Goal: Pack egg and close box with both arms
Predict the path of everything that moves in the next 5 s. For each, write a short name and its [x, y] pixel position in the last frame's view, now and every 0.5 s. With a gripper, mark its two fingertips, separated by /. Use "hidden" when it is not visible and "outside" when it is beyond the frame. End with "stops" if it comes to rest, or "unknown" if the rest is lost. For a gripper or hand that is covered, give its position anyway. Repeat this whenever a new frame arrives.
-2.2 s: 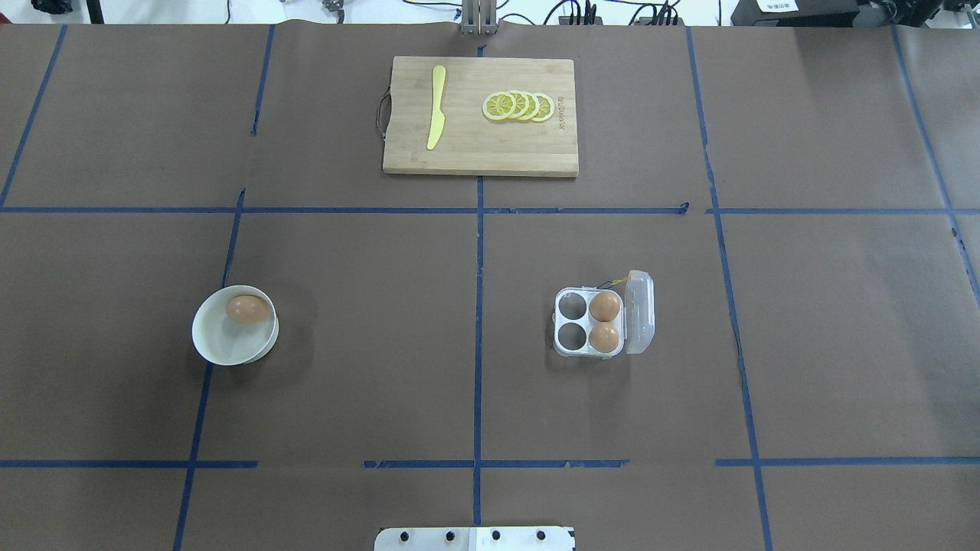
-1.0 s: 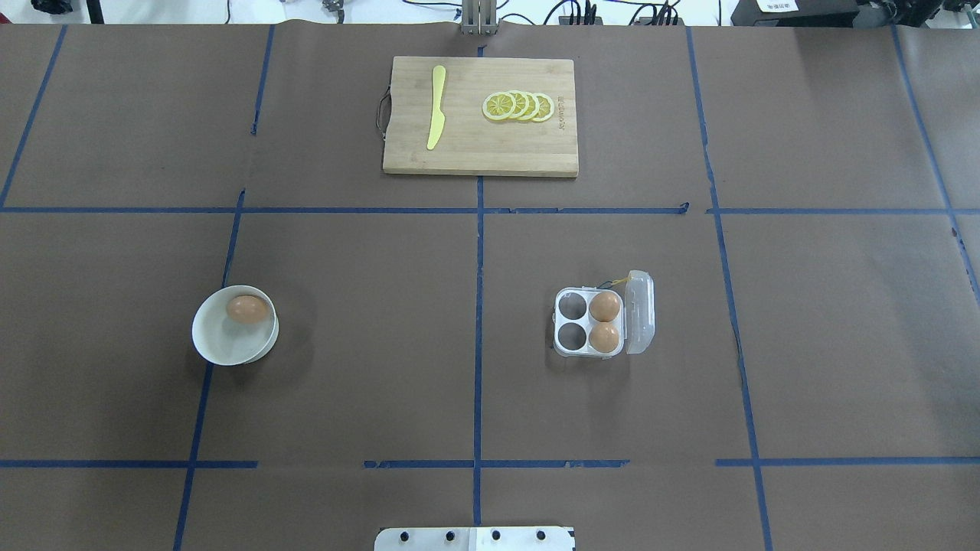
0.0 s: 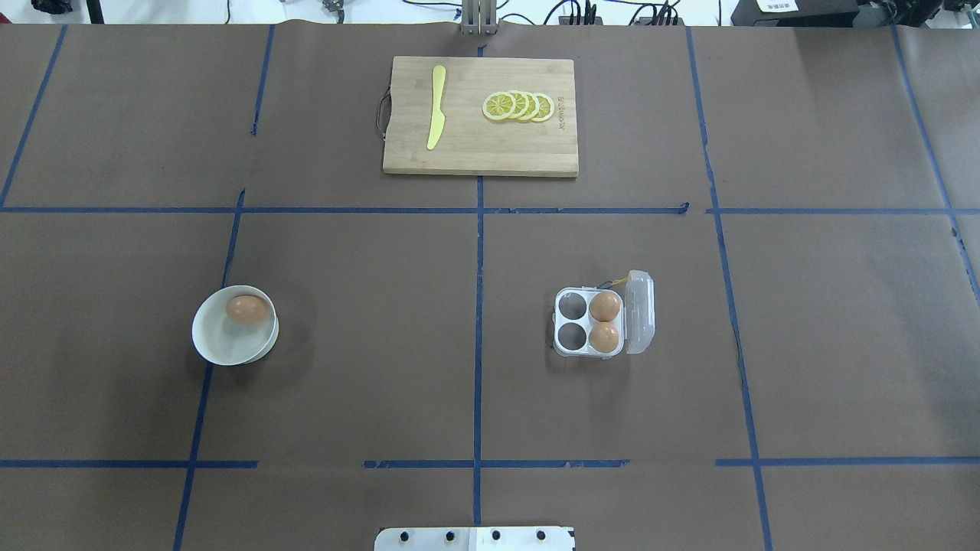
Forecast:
robot's left gripper: outside outside outside [49, 238]/[101, 227] [127, 273]/[176, 247] [193, 310]/[232, 267] [208, 324]/[242, 277] [215, 334]/[246, 288] [233, 329]/[259, 289] [229, 331]/[253, 295] [226, 334]/[248, 300]

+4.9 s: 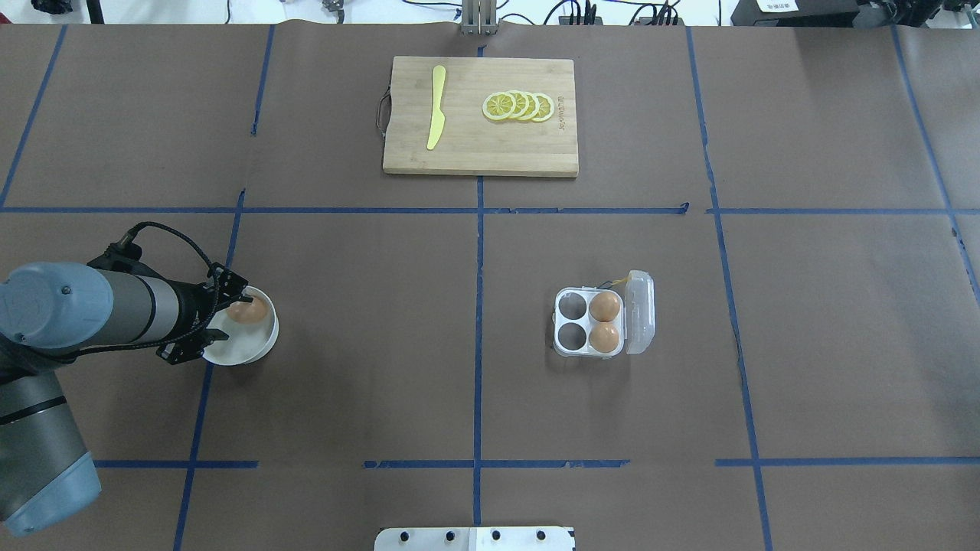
brown egg: [247, 309] [238, 315] [236, 320] [236, 322] [236, 323] [235, 323] [231, 324] [273, 310] [389, 318] [481, 325] [567, 332]
robot's left gripper: [225, 334]/[248, 299] [227, 334]/[248, 302] [227, 334]/[249, 303] [228, 334]/[248, 306] [230, 332]/[246, 308] [229, 333]/[246, 310] [224, 334]/[242, 310] [260, 320]/[282, 297] [378, 318]/[405, 301] [493, 316]/[523, 309] [560, 329]/[590, 325]

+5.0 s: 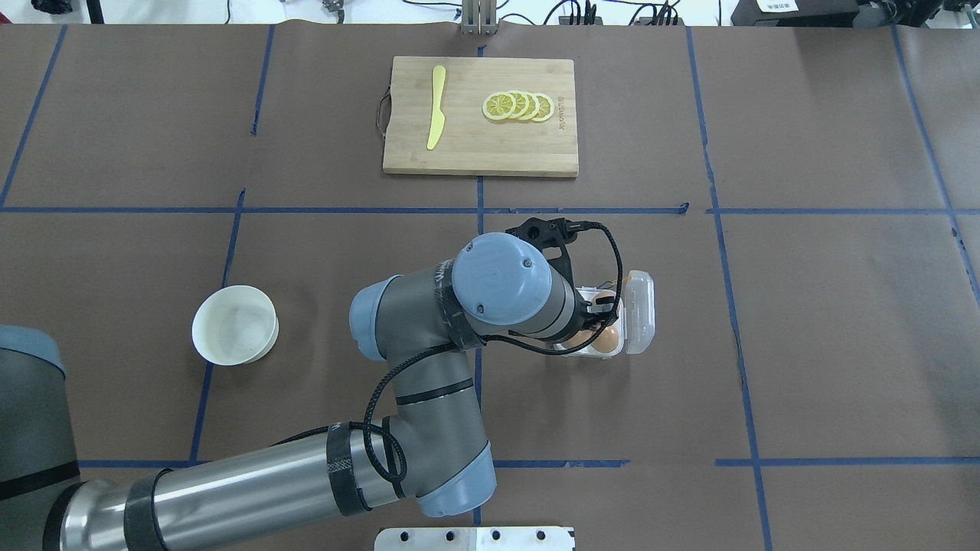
robot's left gripper: [562, 330]/[592, 326] [568, 333]/[600, 330] [561, 316]/[599, 313] [513, 282]/[551, 280] [419, 235]/[456, 237] [361, 198]/[396, 205] [306, 183]/[342, 192] [124, 131]/[162, 148] outside outside outside
robot's right gripper: outside outside outside [880, 267]/[927, 274] [683, 291]/[729, 307] [561, 281]/[614, 305] [588, 227]/[644, 260] [764, 178]/[819, 208] [943, 196]/outside outside outside

